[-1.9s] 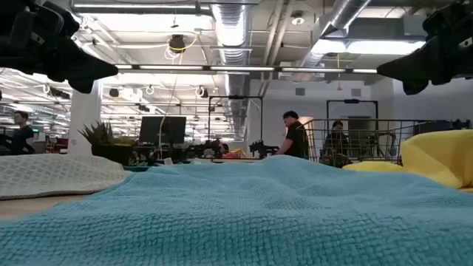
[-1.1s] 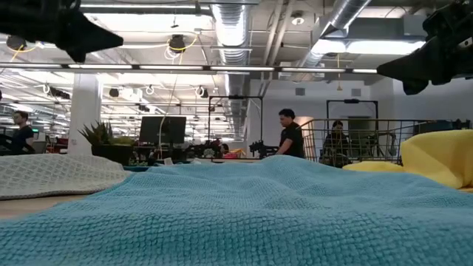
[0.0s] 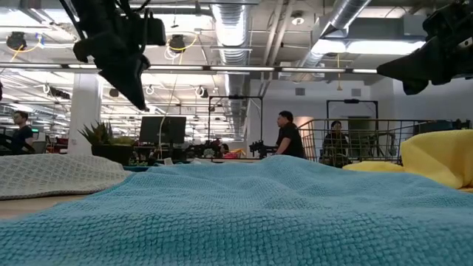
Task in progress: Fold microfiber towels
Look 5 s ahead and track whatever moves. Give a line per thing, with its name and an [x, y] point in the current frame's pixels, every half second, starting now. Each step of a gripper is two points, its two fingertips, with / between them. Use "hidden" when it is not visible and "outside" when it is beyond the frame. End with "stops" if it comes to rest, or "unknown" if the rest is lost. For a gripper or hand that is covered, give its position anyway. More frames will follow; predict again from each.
robot's left gripper: [144, 110]/[144, 110] [141, 142]/[136, 145] [151, 167]/[146, 172] [150, 170]/[146, 176] [147, 171]/[144, 177] [143, 180]/[141, 182] [147, 175]/[146, 175] [171, 150]/[171, 150] [164, 150]/[164, 150] stops
robot's right gripper: [379, 69]/[377, 70] [379, 69]/[377, 70] [379, 69]/[377, 70] [379, 69]/[377, 70] [379, 69]/[377, 70] [379, 69]/[377, 70] [379, 69]/[377, 70] [379, 69]/[377, 71] [372, 82]/[372, 82] [360, 84]/[360, 84] [340, 96]/[339, 96]

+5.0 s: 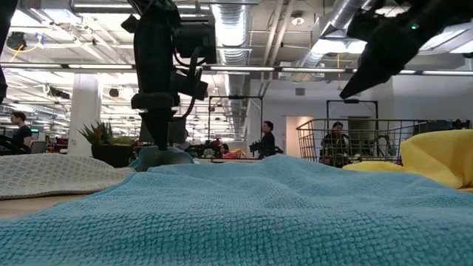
gray microfiber towel with teal trim: [214, 163] [214, 163] [214, 163] [214, 163] [214, 163] [214, 163] [217, 153] [221, 141] [225, 129] [225, 119] [225, 110]
robot's left gripper: [163, 150]/[163, 150] [162, 149]/[162, 149] [162, 149]/[162, 149] [162, 150]/[162, 150] [162, 150]/[162, 150] [161, 150]/[161, 150] [156, 148]/[156, 148] [166, 116]/[166, 116] [178, 84]/[178, 84] [180, 58]/[180, 58] [176, 56]/[176, 56]
robot's right gripper: [340, 96]/[339, 96] [331, 126]/[325, 124] [326, 172]/[320, 166] [317, 179]/[313, 173] [317, 179]/[313, 173] [317, 179]/[316, 178] [313, 167]/[313, 167] [311, 147]/[311, 147] [300, 98]/[300, 98] [297, 68]/[297, 68] [293, 55]/[294, 55]

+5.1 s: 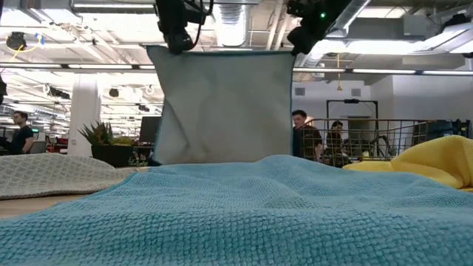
gray microfiber towel with teal trim: [225, 108] [227, 107] [229, 110] [226, 114] [222, 117] [217, 117] [215, 111] [218, 104] [222, 109] [223, 110] [285, 138]
robot's left gripper: [178, 53]/[178, 53] [190, 47]/[190, 47] [176, 55]/[176, 55] [161, 53]/[161, 53] [132, 62]/[132, 62] [138, 58]/[138, 58] [155, 56]/[155, 56] [175, 34]/[175, 34] [172, 53]/[172, 53] [172, 53]/[172, 53] [161, 51]/[161, 51]
robot's right gripper: [294, 54]/[294, 54] [294, 50]/[294, 50] [297, 61]/[297, 61] [305, 72]/[305, 72] [313, 76]/[313, 76] [309, 72]/[309, 72] [289, 63]/[289, 63] [293, 57]/[293, 57] [298, 65]/[298, 65] stops

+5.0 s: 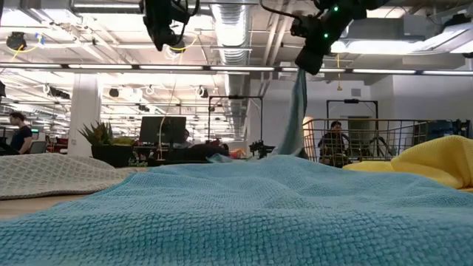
gray microfiber towel with teal trim: [285, 138] [285, 135] [283, 119] [287, 110] [290, 109] [291, 108] stops
robot's left gripper: [161, 51]/[161, 51] [202, 60]/[202, 60] [239, 80]/[239, 80] [252, 72]/[252, 72] [260, 104]/[260, 103] [262, 129]/[263, 129] [240, 109]/[240, 106] [227, 97]/[229, 95] [242, 104]/[244, 104] [256, 124]/[260, 127] [261, 130]/[265, 133]
robot's right gripper: [301, 66]/[301, 66] [297, 60]/[297, 60] [299, 31]/[299, 31] [300, 22]/[300, 22] [300, 22]/[300, 22] [302, 20]/[302, 20] [306, 15]/[306, 15] [306, 15]/[306, 15] [304, 13]/[304, 13] stops

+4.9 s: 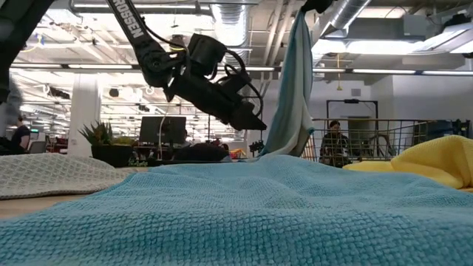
gray microfiber towel with teal trim: [290, 105] [290, 104] [290, 103] [290, 102] [289, 102] [286, 104] [272, 107] [248, 109] [234, 112] [230, 114] [230, 120]
robot's left gripper: [261, 127]/[265, 130] [263, 137]/[268, 139] [266, 136]/[271, 140] [263, 138]/[269, 141] [263, 139]/[265, 140] [257, 139]/[257, 139] [221, 98]/[221, 98] [194, 68]/[194, 68] [182, 65]/[182, 65] [181, 60]/[181, 60] [170, 70]/[170, 70]
robot's right gripper: [302, 10]/[303, 10] [302, 8]/[302, 8] [301, 7]/[301, 7] [301, 7]/[301, 7] [301, 7]/[301, 7] [301, 7]/[301, 7] [298, 9]/[298, 9] [281, 31]/[281, 31] [276, 46]/[276, 46] [277, 50]/[277, 50] [283, 62]/[283, 62]

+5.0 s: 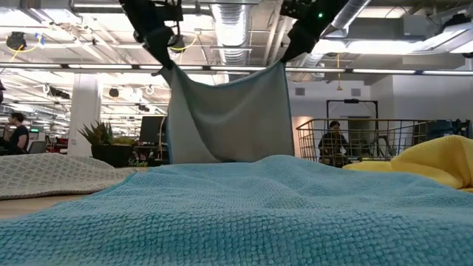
gray microfiber towel with teal trim: [230, 120] [225, 123] [220, 126] [215, 128] [214, 132] [216, 136] [217, 139] [216, 139] [213, 142] [208, 146] [204, 149]
robot's left gripper: [170, 70]/[170, 70] [152, 75]/[152, 75] [132, 67]/[132, 67] [111, 76]/[111, 76] [104, 81]/[104, 81] [129, 89]/[129, 89] [133, 95]/[133, 95] [131, 93]/[131, 93] [137, 96]/[137, 96] [134, 112]/[134, 112] [139, 113]/[139, 113]
robot's right gripper: [283, 62]/[283, 62] [297, 71]/[297, 71] [311, 80]/[311, 80] [323, 95]/[323, 95] [326, 96]/[326, 96] [321, 104]/[321, 104] [313, 107]/[313, 107] [322, 109]/[322, 109] [307, 106]/[307, 107] [299, 128]/[299, 128] [298, 127]/[298, 127]

